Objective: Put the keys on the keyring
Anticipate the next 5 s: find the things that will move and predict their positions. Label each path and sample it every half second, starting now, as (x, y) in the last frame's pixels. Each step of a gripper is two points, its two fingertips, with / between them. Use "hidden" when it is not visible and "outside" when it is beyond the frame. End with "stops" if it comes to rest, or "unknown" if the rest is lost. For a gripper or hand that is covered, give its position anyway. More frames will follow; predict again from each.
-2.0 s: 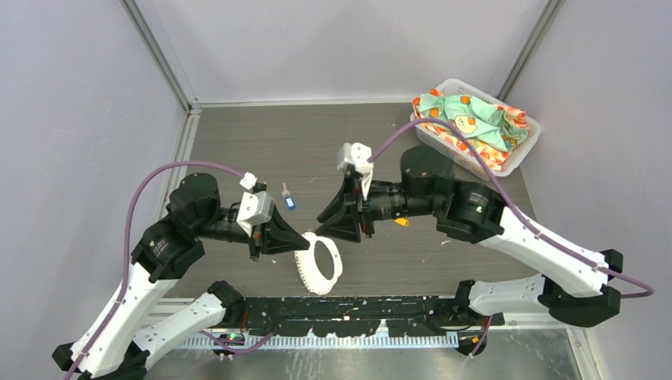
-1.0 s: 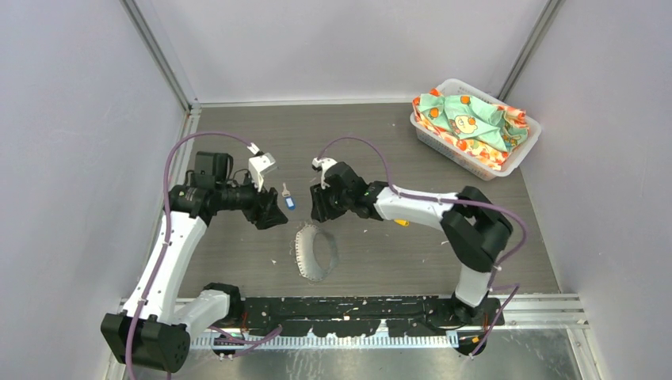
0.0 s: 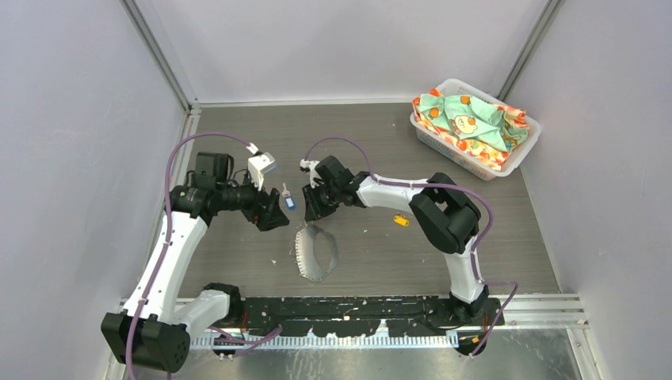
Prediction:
large metal keyring plate: (316, 252) (316, 252) (309, 234) (298, 191) (322, 236) (315, 233) (306, 234) (307, 237) (301, 244) (306, 246) (312, 248)
robot's left gripper: (274, 204)/(289, 220) (275, 205)/(289, 221) (275, 198)/(287, 212) (281, 187)/(289, 204) (294, 209)/(295, 235) (298, 215)/(296, 237) (299, 228)/(296, 241) (298, 219)/(298, 227) (300, 216)/(299, 227) (302, 219)/(302, 223) (302, 224)/(302, 225)
robot's right gripper: (307, 220)/(312, 217) (309, 223)/(310, 223) (307, 214)/(307, 214) (307, 199)/(307, 199) (308, 211)/(308, 211) (305, 212)/(305, 212) (302, 221)/(302, 221) (304, 219)/(304, 219) (303, 219)/(303, 219) (299, 221)/(299, 221) (308, 219)/(308, 211)

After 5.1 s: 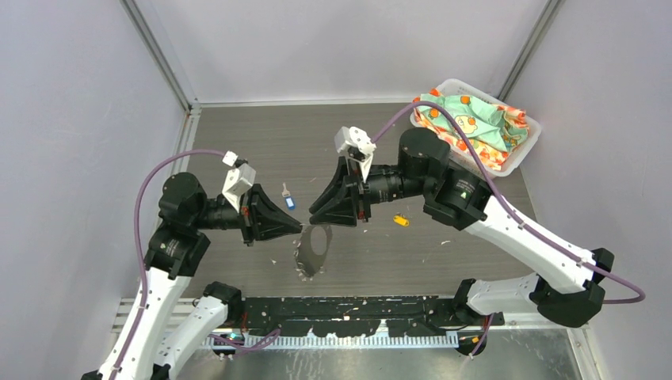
large metal keyring plate: (313, 249) (310, 247) (304, 247) (306, 252) (307, 251) (313, 246) (320, 237) (323, 229) (323, 231) (319, 240) (311, 248)
robot's right gripper: (310, 220)/(309, 211) (311, 228)/(311, 221) (307, 229)/(307, 225) (308, 229)/(308, 229) (310, 233)/(310, 233) (305, 229)/(305, 229) (302, 226)/(302, 226) (301, 225)/(301, 225) (300, 227)/(300, 227) (300, 232)/(300, 229) (300, 232)/(300, 225)

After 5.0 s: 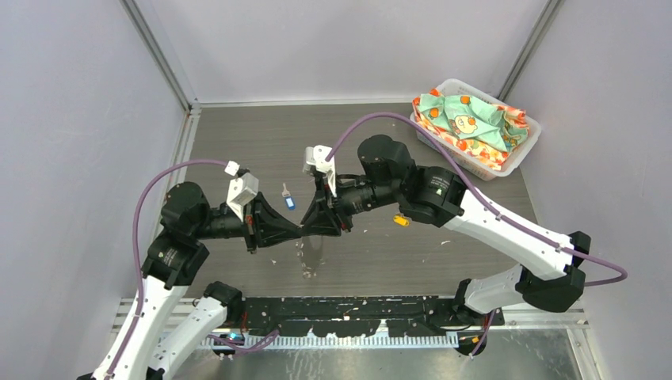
large metal keyring plate: (311, 249) (307, 249) (307, 246) (318, 232) (317, 238) (312, 240) (310, 245) (309, 250) stops
robot's right gripper: (301, 233)/(301, 226) (303, 229)/(303, 227) (307, 231)/(307, 231) (303, 221)/(303, 221) (303, 219)/(303, 219) (305, 223)/(305, 223) (304, 225)/(304, 225) (302, 226)/(302, 226) (300, 230)/(300, 230) (301, 234)/(300, 232) (309, 228)/(308, 217)

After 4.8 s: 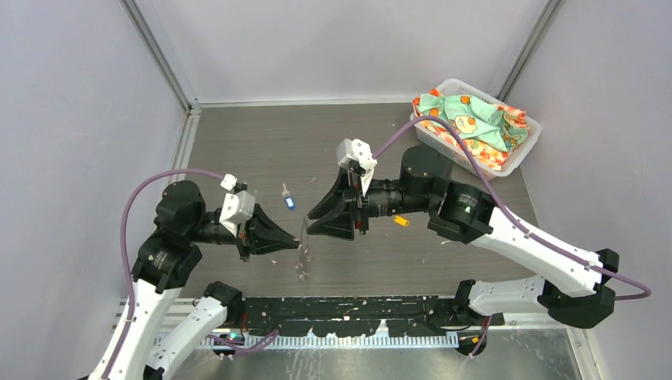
large metal keyring plate: (303, 249) (307, 257) (302, 261) (303, 258) (302, 256) (301, 256) (303, 263) (304, 262) (304, 258) (304, 258) (301, 264)
robot's right gripper: (307, 229)/(307, 216) (305, 245)/(305, 236) (300, 243)/(300, 235) (297, 238)/(297, 238) stops

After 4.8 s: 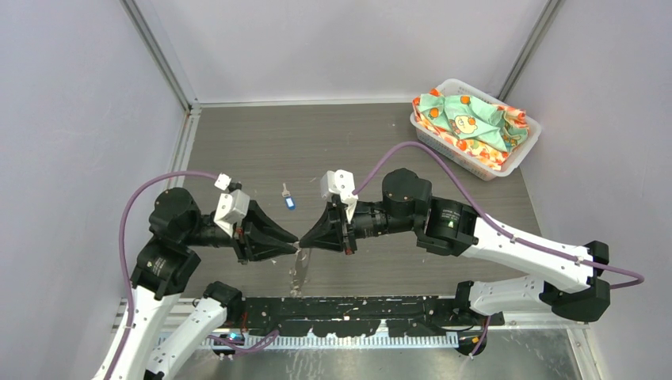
large metal keyring plate: (300, 265) (302, 262) (303, 261) (302, 259) (291, 251) (290, 254) (293, 250) stops
robot's left gripper: (299, 239)/(298, 247) (300, 241)/(299, 247) (299, 243)/(299, 245) (296, 241)/(296, 242) (286, 238)/(286, 239) (285, 241)/(285, 242) (293, 235)/(293, 236) stops
robot's right gripper: (300, 242)/(300, 242) (299, 243)/(299, 243) (299, 242)/(299, 242) (304, 243)/(304, 231) (317, 230)/(321, 214) (337, 204)/(357, 187) (397, 217)/(419, 222) (391, 216)/(405, 220) (391, 213)/(398, 215) (394, 211)/(394, 211) (373, 210)/(373, 210)

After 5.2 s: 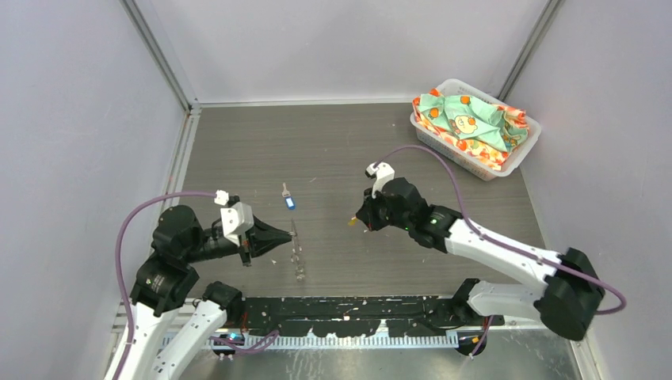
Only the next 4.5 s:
key with yellow tag: (353, 220) (329, 241) (312, 245) (298, 241) (296, 242) (296, 241) (299, 241) (301, 240) (304, 239) (307, 246)
robot's right gripper: (360, 214)/(360, 214) (330, 228)/(330, 228) (304, 242)/(304, 242) (294, 234)/(294, 234) (292, 232)/(292, 232) (293, 230)/(293, 230) (293, 229)/(293, 229) (298, 230)/(298, 230) (301, 229)/(305, 225) (317, 234)/(325, 213)

